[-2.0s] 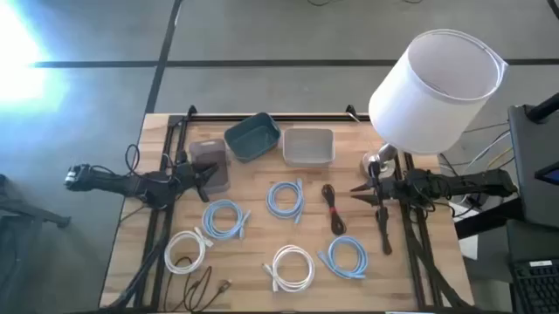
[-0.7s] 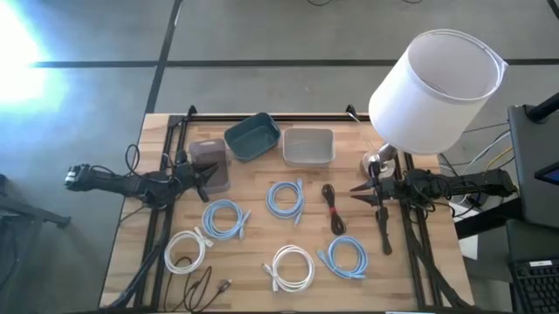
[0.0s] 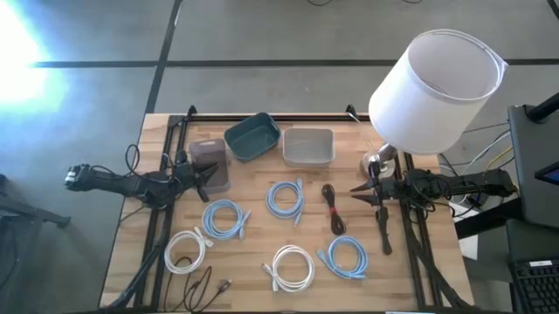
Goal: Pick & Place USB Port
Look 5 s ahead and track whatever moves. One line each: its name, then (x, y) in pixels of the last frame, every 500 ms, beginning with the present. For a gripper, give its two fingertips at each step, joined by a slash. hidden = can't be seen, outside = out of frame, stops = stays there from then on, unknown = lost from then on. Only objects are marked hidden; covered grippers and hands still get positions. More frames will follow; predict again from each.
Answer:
coiled blue cable: (224, 220) (224, 220) (224, 220) (224, 220) (224, 220) (224, 220) (224, 220) (224, 220) (224, 220) (234, 215) (250, 207)
robot's left gripper: (217, 165)/(219, 168) (217, 165)/(219, 168) (217, 165)/(219, 168) (217, 165)/(219, 168) (217, 165)/(219, 168) (220, 168)/(221, 171) (219, 162)/(221, 169) (239, 188)/(240, 198) (240, 203)/(240, 212) (237, 209)/(237, 215) (259, 202)/(259, 204)
robot's right gripper: (351, 195)/(350, 192) (351, 196)/(350, 191) (351, 195)/(350, 192) (351, 196)/(350, 191) (351, 192)/(351, 189) (352, 173)/(353, 168) (348, 175)/(349, 163) (332, 173)/(335, 161) (326, 173)/(329, 161) stops

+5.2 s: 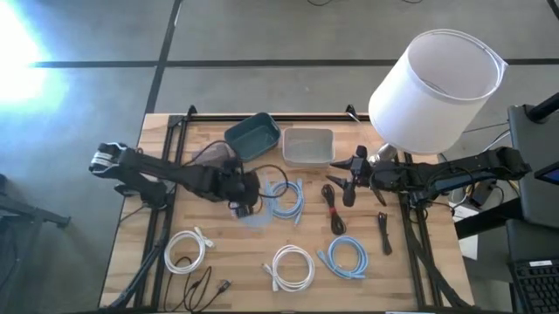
coiled blue cable: (256, 203) (236, 183) (223, 170) stops
robot's left gripper: (251, 180)/(251, 182) (226, 152)/(227, 154) (213, 154)/(214, 155) (213, 154)/(215, 158) (222, 144)/(227, 152) (226, 146)/(231, 154) (276, 169)/(279, 179) (283, 182)/(286, 191) (283, 178)/(286, 186) (281, 184)/(283, 189) (281, 186)/(282, 187)
robot's right gripper: (326, 176)/(330, 165) (328, 178)/(331, 168) (327, 177)/(331, 167) (327, 177)/(331, 167) (327, 177)/(331, 167) (328, 179)/(332, 169) (328, 179)/(332, 169) (328, 179)/(332, 169) (328, 179)/(332, 169) (324, 189)/(326, 179) (314, 196)/(315, 185)

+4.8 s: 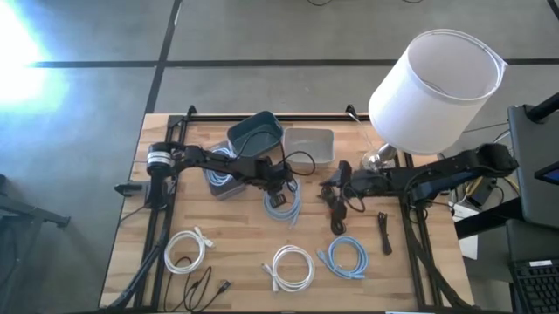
coiled blue cable: (283, 202) (275, 201) (250, 181) (232, 174) (227, 171) stops
robot's left gripper: (281, 185)/(282, 186) (272, 180)/(273, 182) (240, 159)/(241, 160) (220, 157)/(221, 158) (214, 158)/(215, 159) (212, 157)/(217, 160) (218, 146)/(225, 151) (222, 144)/(229, 149) stops
robot's right gripper: (317, 196)/(319, 185) (314, 196)/(316, 185) (315, 196)/(317, 186) (315, 196)/(317, 185) (315, 196)/(316, 185) (315, 196)/(316, 185) (317, 206)/(317, 195) (336, 244)/(333, 232) (336, 253)/(331, 242) (336, 252)/(332, 243) (333, 246)/(333, 246)

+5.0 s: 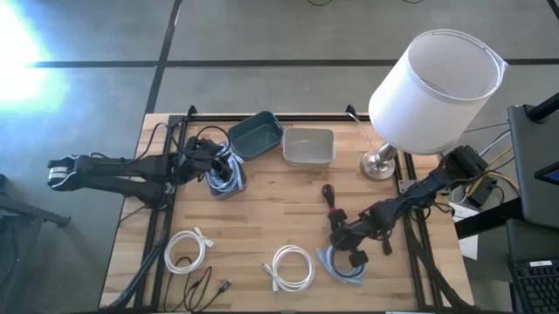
coiled blue cable: (342, 263) (321, 221) (305, 191) (301, 182) (301, 181) (302, 181) (302, 181) (301, 181) (300, 180) (297, 178) (294, 176)
robot's left gripper: (224, 146)/(231, 152) (235, 149)/(241, 155) (261, 161)/(264, 167) (279, 175)/(281, 181) (289, 182)/(290, 189) (287, 183)/(288, 190) (289, 179)/(290, 186) (289, 179)/(290, 186) (291, 178)/(292, 186) (288, 179)/(289, 181) (285, 178)/(285, 179)
robot's right gripper: (333, 246)/(333, 246) (321, 207)/(321, 206) (310, 170)/(311, 170) (307, 165)/(307, 164) (307, 164)/(308, 163) (309, 163)/(309, 162) (309, 163)/(309, 162) (307, 162)/(308, 161) (306, 163)/(306, 162) (306, 167)/(308, 164) (305, 174)/(308, 168)

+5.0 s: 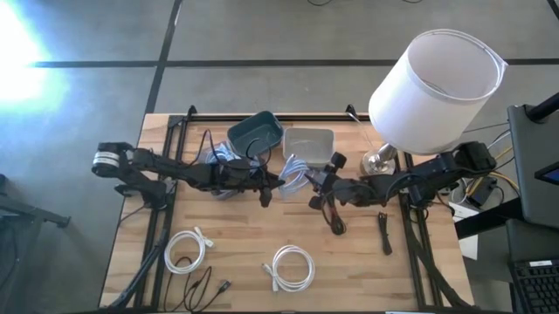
coiled blue cable: (294, 176) (289, 174) (244, 157) (223, 165) stops
robot's left gripper: (285, 178)/(285, 179) (278, 177)/(279, 179) (235, 160)/(236, 161) (211, 161)/(213, 162) (213, 165)/(215, 165) (216, 164)/(219, 165) (224, 170)/(229, 173) (227, 169)/(236, 174) (246, 164)/(253, 172) stops
robot's right gripper: (305, 174)/(308, 168) (313, 170)/(317, 162) (319, 168)/(323, 161) (319, 168)/(323, 161) (319, 168)/(323, 161) (319, 168)/(323, 162) (319, 168)/(323, 161) (319, 168)/(323, 161) (315, 180)/(318, 172) (311, 215)/(311, 207) (298, 250)/(296, 241)

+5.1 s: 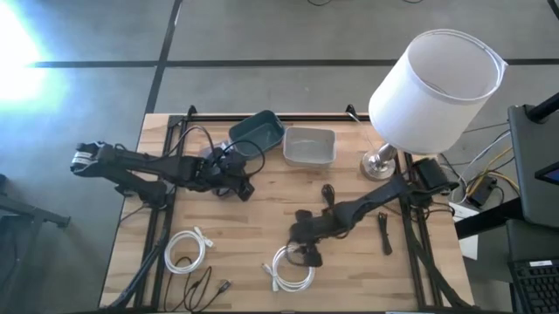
coiled white cable: (291, 269) (292, 266) (295, 233) (298, 158) (310, 131) (308, 137) (309, 142) stops
lamp with white shade: (433, 99) (433, 99) (433, 99) (433, 96) (429, 89) (426, 88) (424, 88) (429, 93) (432, 98) stops
robot's left gripper: (246, 165)/(253, 173) (242, 171)/(248, 178) (248, 173)/(255, 180) (249, 172)/(255, 180) (249, 172)/(255, 180) (249, 172)/(256, 179) (250, 172)/(256, 179) (253, 178)/(258, 186) (253, 202)/(254, 212) (209, 227)/(207, 238) (207, 234)/(202, 244)
robot's right gripper: (294, 252)/(293, 242) (292, 245)/(291, 238) (293, 219)/(293, 217) (314, 140)/(315, 138) (325, 122)/(326, 121) (325, 128)/(326, 127) (321, 134)/(326, 130) (318, 138)/(323, 133) (309, 154)/(313, 148) (306, 163)/(310, 158) (305, 164)/(310, 158)

